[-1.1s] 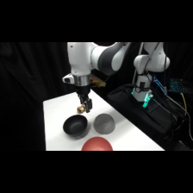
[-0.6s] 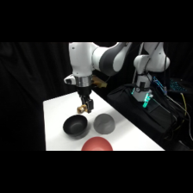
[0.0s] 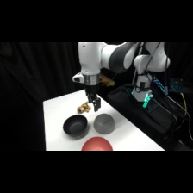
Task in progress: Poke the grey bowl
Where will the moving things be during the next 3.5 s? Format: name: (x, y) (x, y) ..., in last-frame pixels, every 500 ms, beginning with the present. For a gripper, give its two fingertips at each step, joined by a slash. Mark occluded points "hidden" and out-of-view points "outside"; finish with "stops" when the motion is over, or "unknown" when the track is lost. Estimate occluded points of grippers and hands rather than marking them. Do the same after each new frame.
black robot gripper: (96, 111)/(90, 103) (98, 111)/(93, 106) (100, 112)/(97, 109) (101, 113)/(100, 112) (102, 118)/(101, 117) (102, 115)/(101, 114) (102, 112)/(101, 111) (102, 110)/(100, 108)

